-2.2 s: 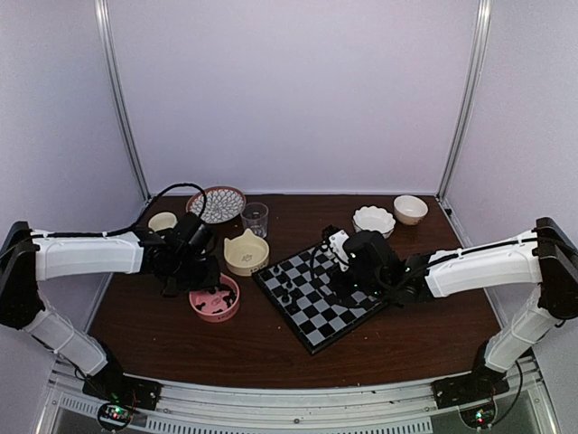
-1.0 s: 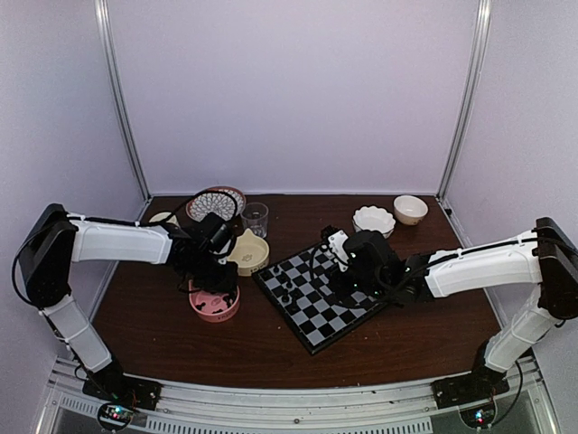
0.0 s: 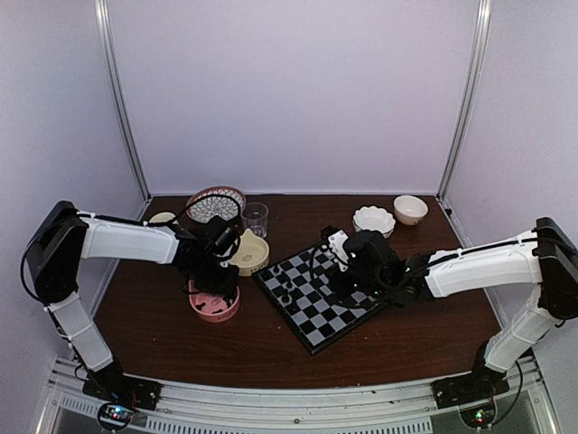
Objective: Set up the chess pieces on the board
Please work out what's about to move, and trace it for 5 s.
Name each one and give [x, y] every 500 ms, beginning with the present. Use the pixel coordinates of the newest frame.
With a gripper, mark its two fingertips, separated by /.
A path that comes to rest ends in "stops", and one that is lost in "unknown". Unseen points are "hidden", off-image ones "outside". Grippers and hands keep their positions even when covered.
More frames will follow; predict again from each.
black chess pawn: [231, 295] [242, 285] [281, 278] [299, 285] [311, 292] [312, 296] [312, 296] [312, 296] [312, 296] hidden hidden
robot's left gripper: [230, 291]/[232, 291] [231, 277]/[233, 277] [283, 267]/[285, 268] [306, 278]/[308, 279] [313, 289]/[315, 290] [312, 290]/[318, 292] [284, 264]/[291, 267] [200, 267]/[211, 267] [187, 261]/[199, 260] [188, 258]/[200, 258] [187, 255]/[199, 255]
robot's right gripper: [326, 272]/[333, 268] [329, 267]/[337, 263] [353, 256]/[361, 253] [375, 248]/[383, 247] [379, 247]/[387, 247] [379, 247]/[388, 246] [342, 263]/[350, 259] [317, 275]/[325, 271] [308, 290]/[316, 284] [309, 299]/[316, 293] [311, 299]/[315, 295]

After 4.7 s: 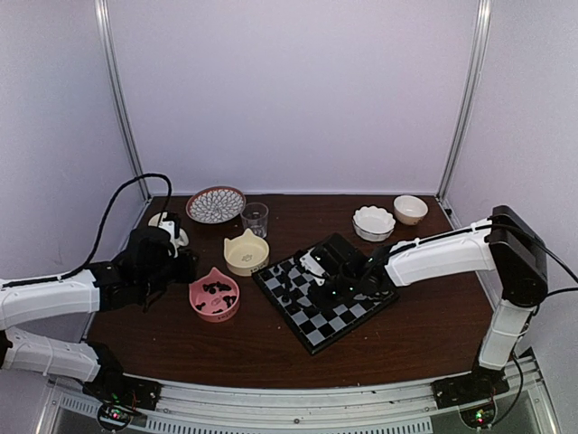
robot's left gripper: [187, 256]/[199, 256] [187, 255]/[199, 255] [186, 257]/[199, 257] [186, 257]/[199, 257] [186, 257]/[199, 257] [185, 259]/[198, 259] [202, 271]/[213, 271] [207, 282]/[218, 283] [208, 286]/[218, 287] [209, 286]/[215, 286] [208, 278]/[213, 278]
robot's right gripper: [310, 299]/[315, 295] [311, 298]/[314, 296] [306, 295]/[308, 293] [303, 296]/[305, 295] [301, 299]/[305, 296] [301, 299]/[307, 294] [319, 276]/[327, 271] stops

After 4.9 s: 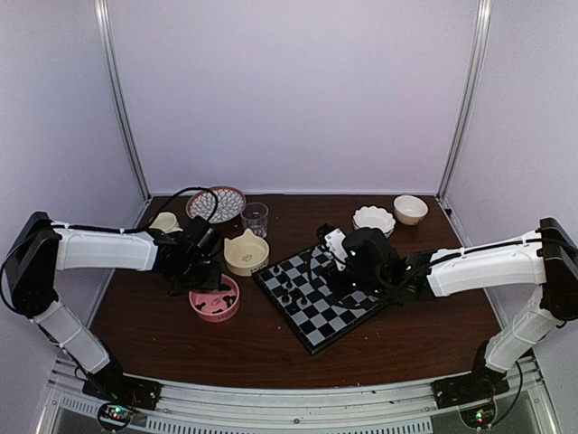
black chess piece: hidden [206, 286] hidden hidden hidden hidden hidden hidden [313, 334] stops
robot's left gripper: [209, 281]/[214, 281] [217, 271]/[221, 271] [276, 295]/[279, 298] [309, 319]/[311, 322] [316, 326]/[318, 329] [316, 330]/[318, 333] [315, 330]/[319, 335] [308, 318]/[317, 330] [231, 269]/[241, 272] [210, 277]/[219, 277] [219, 292]/[229, 293]
robot's right gripper: [320, 273]/[328, 268] [324, 272]/[331, 267] [345, 259]/[353, 255] [363, 253]/[371, 251] stops

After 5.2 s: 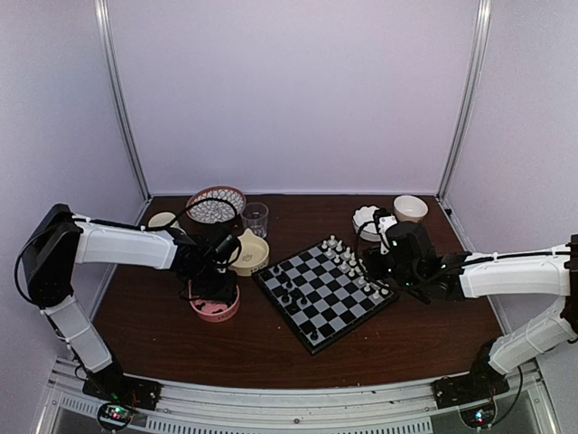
black chess piece: [228, 301] [228, 301] [230, 293] [230, 293] [230, 292] [239, 276] [243, 266] [243, 262] [243, 259] [242, 261] [240, 263]
robot's left gripper: [221, 296]/[232, 297] [224, 296]/[231, 296] [226, 282]/[231, 282] [236, 275]/[241, 276] [236, 269]/[241, 269] [237, 265]/[242, 264] [238, 259]/[243, 257] [234, 256]/[238, 252] [237, 258]/[241, 254] stops
robot's right gripper: [364, 253]/[373, 251] [364, 253]/[373, 251] [349, 258]/[357, 255] [325, 269]/[332, 265] [338, 259]/[347, 255] [339, 257]/[348, 251] [289, 256]/[301, 249] [266, 279]/[276, 269] [249, 275]/[259, 266] [245, 272]/[253, 264] [241, 268]/[248, 262]

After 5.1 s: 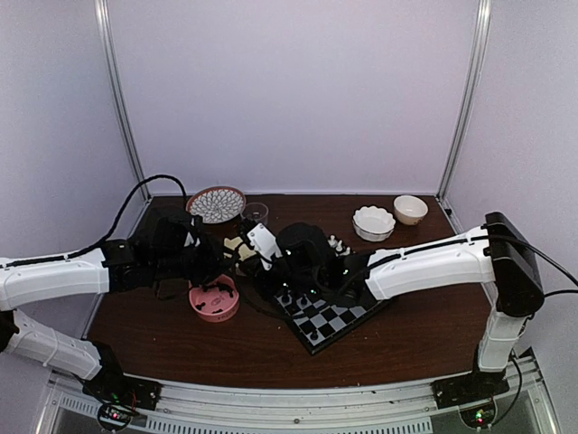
robot's left gripper: [235, 261]/[239, 257] [227, 264]/[237, 254] [210, 245]/[231, 248] [235, 271]/[245, 297] [244, 284]/[250, 316] [247, 292]/[250, 310] [247, 293]/[250, 309] [247, 295]/[249, 309] [248, 297]/[250, 310] [249, 302]/[251, 309] [250, 302]/[251, 309]
robot's right gripper: [241, 267]/[246, 263] [243, 267]/[245, 265] [255, 283]/[257, 282] [262, 294]/[264, 292] [257, 304]/[258, 302] [252, 303]/[253, 301] [254, 302]/[255, 301] [255, 303]/[257, 302] [255, 302]/[256, 301] stops

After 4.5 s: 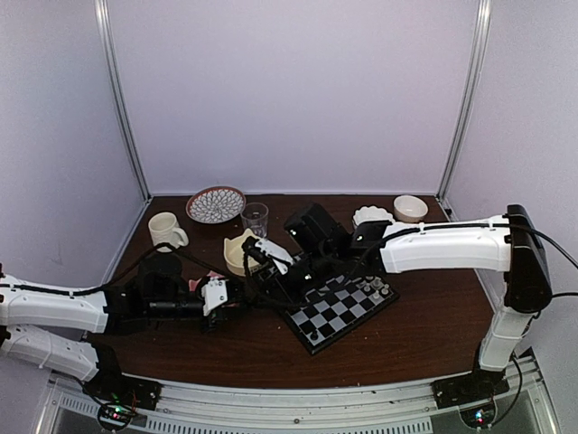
robot's left gripper: [250, 302]/[251, 309] [250, 302]/[251, 309] [250, 301]/[251, 308] [248, 289]/[253, 317] [228, 266]/[245, 294] [214, 257]/[235, 281] [209, 255]/[232, 278] [205, 252]/[229, 273] stops
robot's right gripper: [254, 304]/[260, 298] [253, 301]/[257, 297] [253, 302]/[257, 298] [258, 294]/[259, 293] [267, 281]/[268, 280] [274, 276]/[275, 274] [277, 281]/[278, 280] [278, 284]/[279, 282] [281, 284]/[282, 283] stops

